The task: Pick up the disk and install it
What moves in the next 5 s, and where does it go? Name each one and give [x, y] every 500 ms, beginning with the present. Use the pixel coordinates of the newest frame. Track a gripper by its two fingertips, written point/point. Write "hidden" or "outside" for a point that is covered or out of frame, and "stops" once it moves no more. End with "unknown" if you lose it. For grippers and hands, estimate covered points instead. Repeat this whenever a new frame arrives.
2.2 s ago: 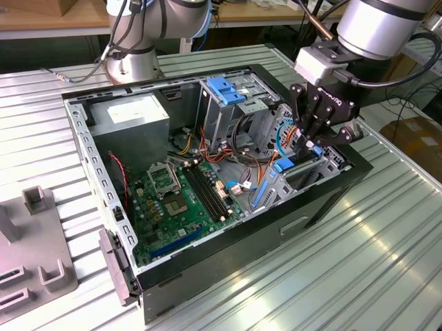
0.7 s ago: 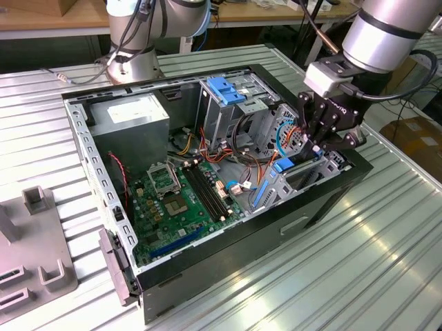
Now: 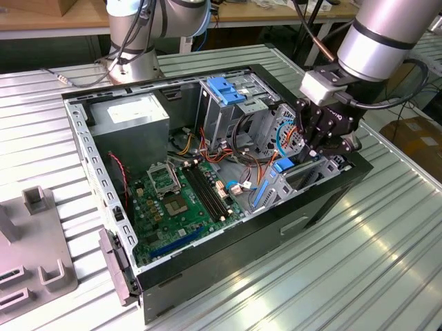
multicoloured SATA power cable: [293, 142] [292, 143] [293, 142] [294, 140] [294, 140] [294, 140] [295, 139] [297, 138] [299, 136] stops
gripper: [305, 159]/[306, 159] [304, 161]/[304, 161] [306, 158]/[306, 158] [308, 154]/[309, 155] [308, 154]/[309, 155] [308, 154]/[309, 155] [308, 154]/[309, 155] [312, 151]/[312, 152] [316, 149]/[316, 150] [318, 148]/[319, 148] [321, 146]/[321, 146]

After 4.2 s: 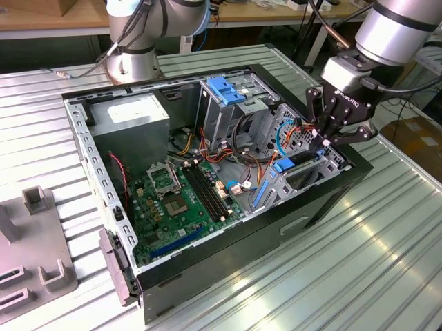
gripper: [317, 149]/[317, 149] [319, 147]/[320, 147] [321, 145]/[322, 146] [323, 145]/[324, 145] [325, 142]/[326, 143] [327, 141]/[328, 141] [328, 140]/[329, 141] stops

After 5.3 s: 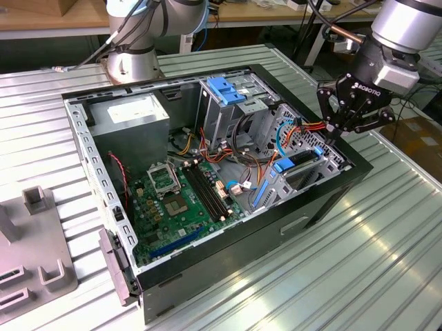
gripper: [331, 140]/[331, 141] [331, 141]/[332, 141] [331, 141]/[332, 141] [331, 139]/[332, 139] [329, 136]/[330, 136] [329, 133]/[330, 134] [332, 131]/[333, 131] [331, 127]/[331, 127] [330, 125]/[331, 125] [330, 124]/[330, 124] [326, 123]/[332, 123]

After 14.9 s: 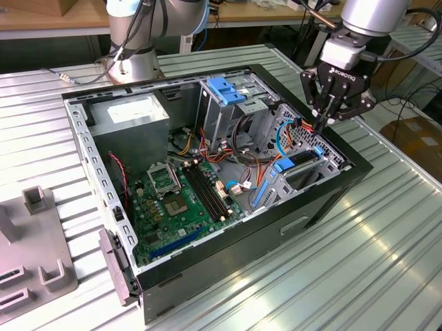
multicoloured SATA power cable: [300, 131] [300, 131] [299, 131] [299, 132] [298, 132] [298, 132] [297, 134] [297, 135] [296, 136] stops
gripper: [318, 127]/[321, 129] [318, 128]/[321, 129] [316, 129]/[319, 130] [315, 129]/[318, 131] [315, 129]/[318, 131] [314, 131]/[317, 133] [313, 134]/[315, 136] [313, 136]/[316, 138] [311, 138]/[314, 140] [311, 141]/[313, 143] [310, 144]/[313, 146]

